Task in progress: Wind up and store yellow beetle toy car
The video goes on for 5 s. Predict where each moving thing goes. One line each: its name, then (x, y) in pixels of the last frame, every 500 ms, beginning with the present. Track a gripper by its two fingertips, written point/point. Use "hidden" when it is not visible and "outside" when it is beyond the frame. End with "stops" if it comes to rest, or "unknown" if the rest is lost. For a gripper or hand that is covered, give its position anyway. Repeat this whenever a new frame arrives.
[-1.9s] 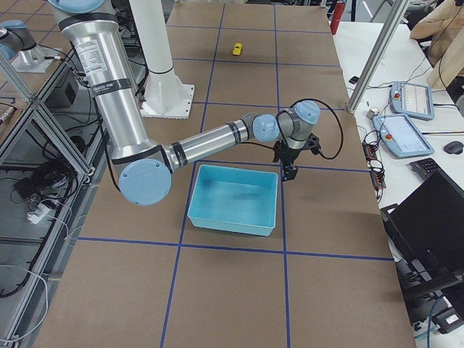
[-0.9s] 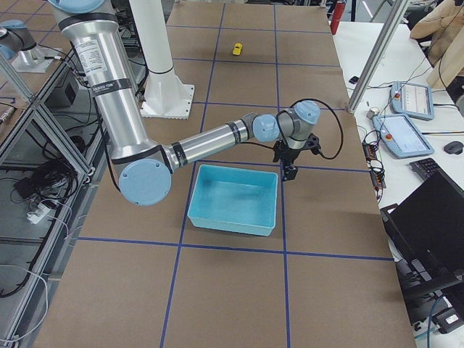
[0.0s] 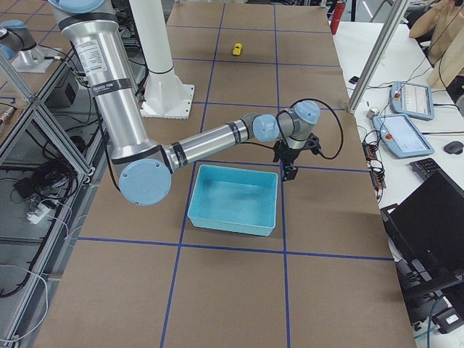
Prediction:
robot's left gripper: outside outside outside outside outside/(255, 2) (262, 11)/(250, 14) (250, 24)/(237, 25) (248, 30)/(235, 30) (249, 33)/(235, 33) (249, 38)/(236, 38) (245, 43)/(232, 42)

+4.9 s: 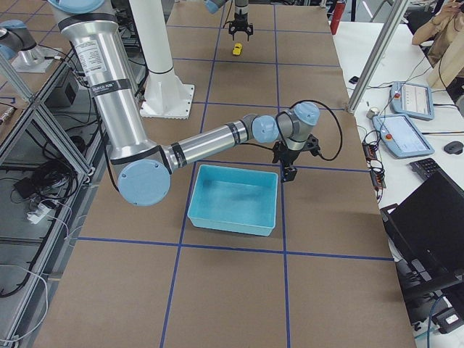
robot's left gripper: (247, 42)/(233, 41) (242, 46)/(229, 44) (241, 48)/(228, 46) (243, 48)/(230, 46) (244, 50)/(231, 48) (244, 51)/(231, 49) (243, 53)/(231, 51) (243, 54)/(230, 52) (242, 54)/(230, 51) (241, 53)/(231, 52) (239, 53)/(232, 52)

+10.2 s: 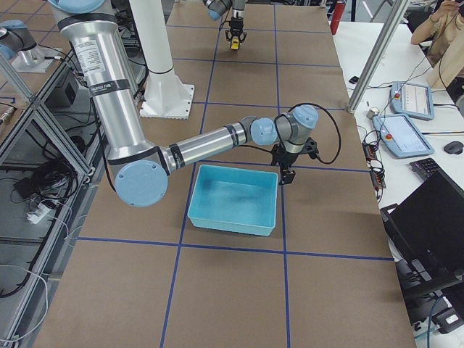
yellow beetle toy car: (235, 43) (235, 42) (236, 40) (236, 39) (236, 38) (235, 42) (234, 53) (233, 71) (231, 90) (230, 98) (230, 98)
robot's left gripper: (238, 48)/(231, 47) (238, 47)/(231, 46) (238, 46)/(232, 45) (239, 44)/(232, 44) (239, 43)/(232, 42) (240, 41)/(232, 41) (242, 38)/(229, 37) (242, 38)/(230, 37) (243, 37)/(231, 37) (246, 33)/(235, 34) (250, 27)/(241, 30)
robot's right gripper: (273, 167)/(280, 184) (273, 167)/(280, 184) (273, 167)/(280, 184) (273, 166)/(280, 184) (273, 166)/(280, 184) (273, 166)/(280, 184) (273, 166)/(280, 184) (273, 166)/(280, 184) (273, 165)/(281, 183) (274, 161)/(283, 178) (272, 151)/(284, 166)

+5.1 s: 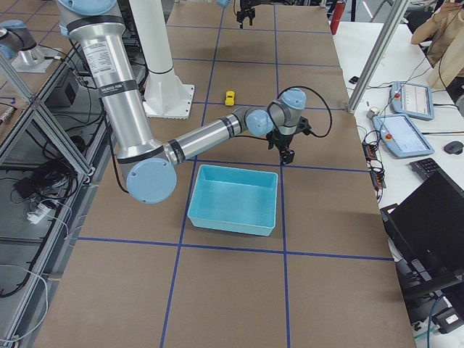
robot's left gripper: (251, 25)/(242, 28) (253, 16)/(246, 20) (252, 7)/(248, 12) outside/(249, 2) outside outside stops
robot's right gripper: (269, 149)/(281, 164) (260, 127)/(273, 137) (244, 102)/(258, 110) (225, 97)/(240, 102) (218, 91)/(233, 94) (222, 93)/(238, 94) (224, 92)/(240, 92) (226, 94)/(240, 94) (227, 95)/(241, 95) (228, 96)/(240, 95) (229, 95)/(236, 95)

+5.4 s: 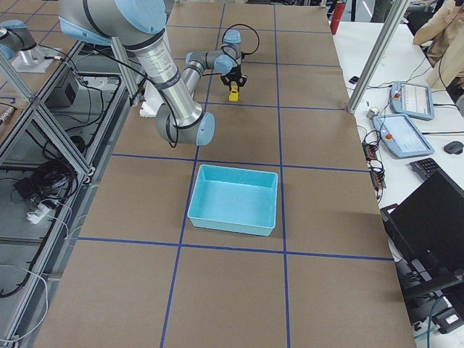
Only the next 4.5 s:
yellow beetle toy car: (234, 94) (244, 106) (254, 119) (247, 149) (241, 170) (236, 186) (232, 201) stops
robot's left gripper: outside outside outside outside outside stops
robot's right gripper: (231, 90)/(238, 91) (235, 93)/(242, 94) (250, 111)/(258, 113) (246, 145)/(255, 146) (233, 174)/(243, 176) (233, 194)/(242, 196) (228, 196)/(237, 197) (223, 194)/(240, 198) (225, 184)/(246, 187) (244, 180)/(265, 189)

